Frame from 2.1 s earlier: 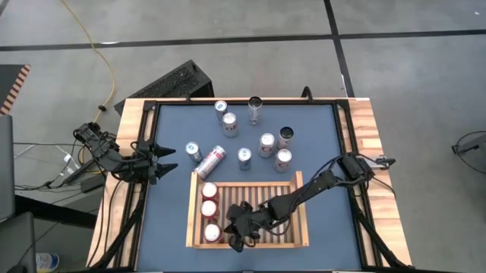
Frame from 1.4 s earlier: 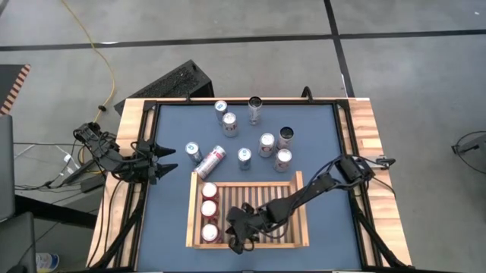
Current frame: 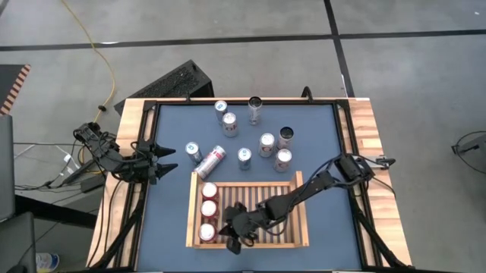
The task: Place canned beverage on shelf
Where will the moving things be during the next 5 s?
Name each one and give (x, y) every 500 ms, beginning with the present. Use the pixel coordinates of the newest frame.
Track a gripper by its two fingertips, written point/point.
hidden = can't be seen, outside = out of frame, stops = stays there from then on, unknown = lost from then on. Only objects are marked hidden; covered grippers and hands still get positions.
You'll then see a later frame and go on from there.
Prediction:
robot's left gripper: (176, 151)/(178, 165) (176, 151)/(178, 165) (176, 152)/(178, 166) (176, 151)/(178, 164) (176, 151)/(177, 165) (175, 149)/(173, 165) (158, 131)/(154, 148) (162, 130)/(163, 148) (160, 123)/(163, 141) (152, 113)/(158, 127) (154, 115)/(162, 130)
robot's right gripper: (220, 234)/(220, 234) (227, 232)/(227, 232) (224, 211)/(224, 211) (220, 209)/(220, 209) (232, 200)/(232, 200) (259, 143)/(259, 143) (273, 130)/(273, 130) (266, 144)/(267, 137) (268, 138)/(270, 126) (257, 114)/(259, 101) (245, 135)/(244, 122)

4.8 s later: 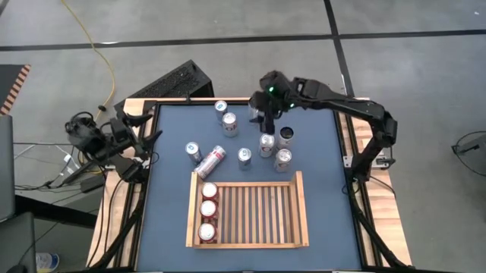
robot's left gripper: (153, 114)/(162, 130) (156, 118)/(163, 135) (159, 123)/(163, 140) stops
robot's right gripper: (249, 122)/(250, 110) (244, 140)/(244, 125) (247, 159)/(246, 143) (250, 164)/(243, 150) (251, 162)/(240, 151) stops

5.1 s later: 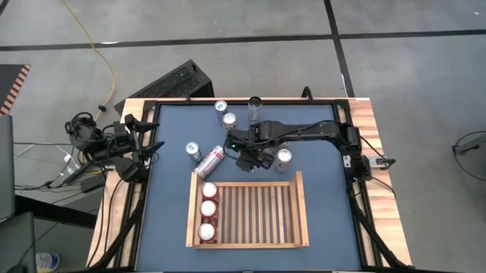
slim blue and silver can: hidden hidden (244, 159) (240, 163) (238, 170) (235, 180) (236, 192) (243, 203) (247, 210) hidden hidden
robot's right gripper: (250, 161)/(238, 152) (248, 160)/(239, 153) (246, 155)/(242, 148) (243, 150)/(243, 142) (245, 168)/(247, 159) (236, 173)/(239, 165) (239, 181)/(241, 173) (239, 177)/(239, 174) (238, 201)/(233, 187) (243, 221)/(236, 206) (253, 225)/(244, 212)

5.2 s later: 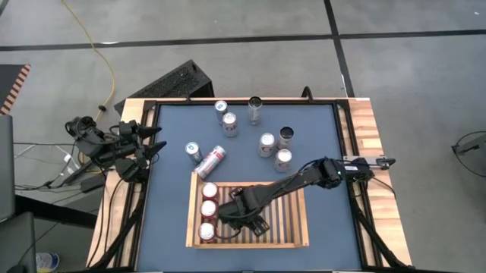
slim blue and silver can: hidden hidden hidden (232, 177) (235, 159) (237, 139) (241, 123) (283, 108) (308, 111) (310, 114) (307, 120)
robot's right gripper: (253, 221)/(245, 208) (258, 219)/(253, 208) (241, 210)/(240, 200) (234, 180)/(239, 170) (229, 165)/(236, 157) (236, 140)/(244, 136) (237, 123)/(246, 117) (283, 104)/(293, 101) (303, 112)/(312, 112) (304, 117)/(314, 117) (305, 118)/(313, 119)

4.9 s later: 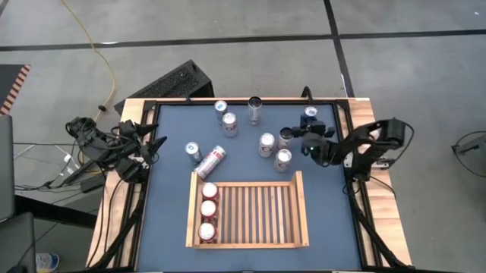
slim blue and silver can: (308, 119) (303, 122) (302, 123) (302, 123) (301, 124) (301, 124) (301, 124) (301, 124) (301, 124) (300, 117) (285, 115)
robot's right gripper: (304, 117)/(313, 117) (298, 120)/(309, 119) (297, 116)/(310, 115) (300, 108)/(313, 105) (303, 106)/(314, 96) (301, 123)/(308, 111) (302, 121)/(309, 110) (301, 122)/(308, 111) (303, 126)/(306, 119) (306, 125)/(309, 118) (291, 105)/(296, 98)

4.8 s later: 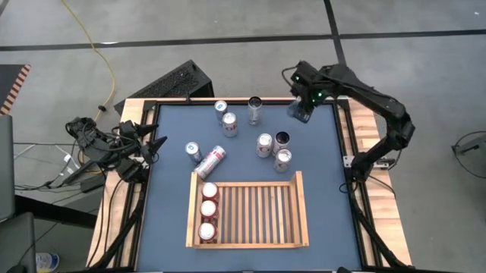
slim blue and silver can: (297, 106) (267, 128) (248, 155) (240, 174) (237, 181) (235, 186) (234, 189) stops
robot's right gripper: (301, 109)/(305, 102) (275, 123)/(277, 114) (248, 163)/(247, 153) (246, 180)/(244, 171) (241, 185)/(239, 176) (240, 188)/(238, 179) (240, 187)/(238, 179) (240, 185)/(238, 176) (240, 186)/(238, 177) (241, 187)/(239, 179) (239, 190)/(236, 176)

